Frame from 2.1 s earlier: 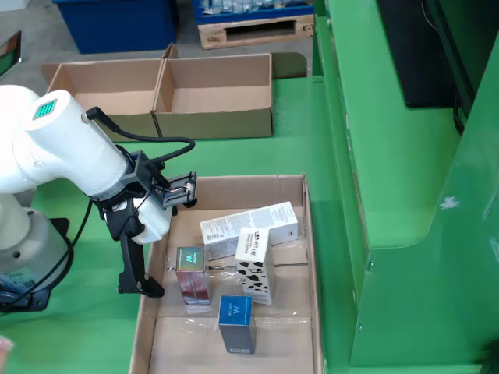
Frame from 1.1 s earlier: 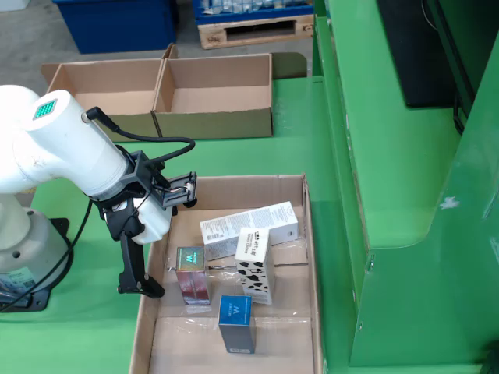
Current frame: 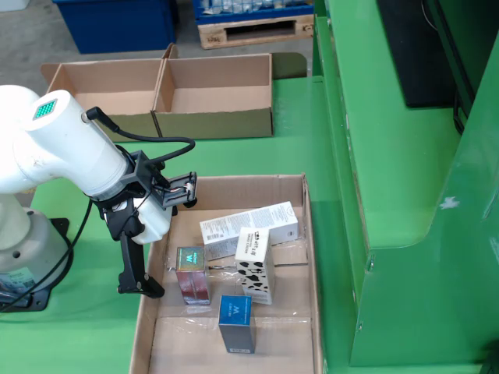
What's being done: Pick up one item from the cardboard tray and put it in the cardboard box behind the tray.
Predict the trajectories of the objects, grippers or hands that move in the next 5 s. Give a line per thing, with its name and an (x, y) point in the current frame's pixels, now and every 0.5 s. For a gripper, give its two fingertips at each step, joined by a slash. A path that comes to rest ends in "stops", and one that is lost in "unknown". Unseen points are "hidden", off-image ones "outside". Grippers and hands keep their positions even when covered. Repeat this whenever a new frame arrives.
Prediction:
robot's right gripper: (171, 215)/(161, 287) (171, 215)/(161, 287) (171, 215)/(161, 287) (171, 215)/(161, 287) (171, 215)/(161, 287) (176, 213)/(167, 284) (185, 212)/(178, 283) (188, 215)/(182, 285) (187, 221)/(182, 289) (185, 225)/(179, 294) (183, 230)/(177, 297)

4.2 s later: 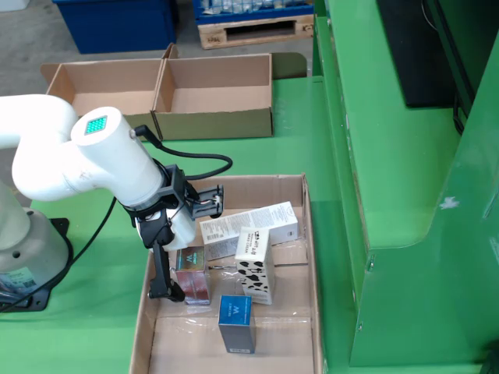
robot's right gripper: (187, 222)/(181, 291) (183, 227)/(177, 295) (184, 230)/(178, 298) (187, 232)/(181, 300) (190, 236)/(184, 303) (194, 239)/(188, 307) (195, 242)/(190, 309) (195, 242)/(190, 309) (198, 255)/(194, 303) (199, 267)/(197, 294) (199, 266)/(197, 292)

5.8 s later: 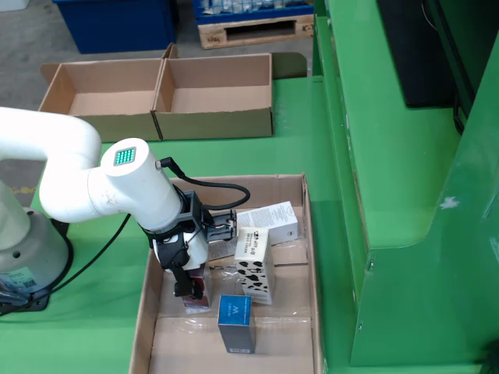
dark red cosmetic box: (196, 277) (193, 277) (190, 280) (198, 283) (230, 274) (283, 219) (267, 208) (282, 140) hidden hidden hidden
blue cosmetic box: (237, 324) (238, 324) (237, 325) (241, 326) (257, 332) (280, 343) stops
robot's right gripper: (199, 266)/(197, 292) (197, 265)/(195, 292) (192, 269)/(189, 297) (185, 272)/(181, 299) (226, 272)/(222, 299) (284, 199)/(275, 226) (269, 201)/(248, 230) (276, 162)/(259, 189) (267, 1)/(272, 21) outside outside

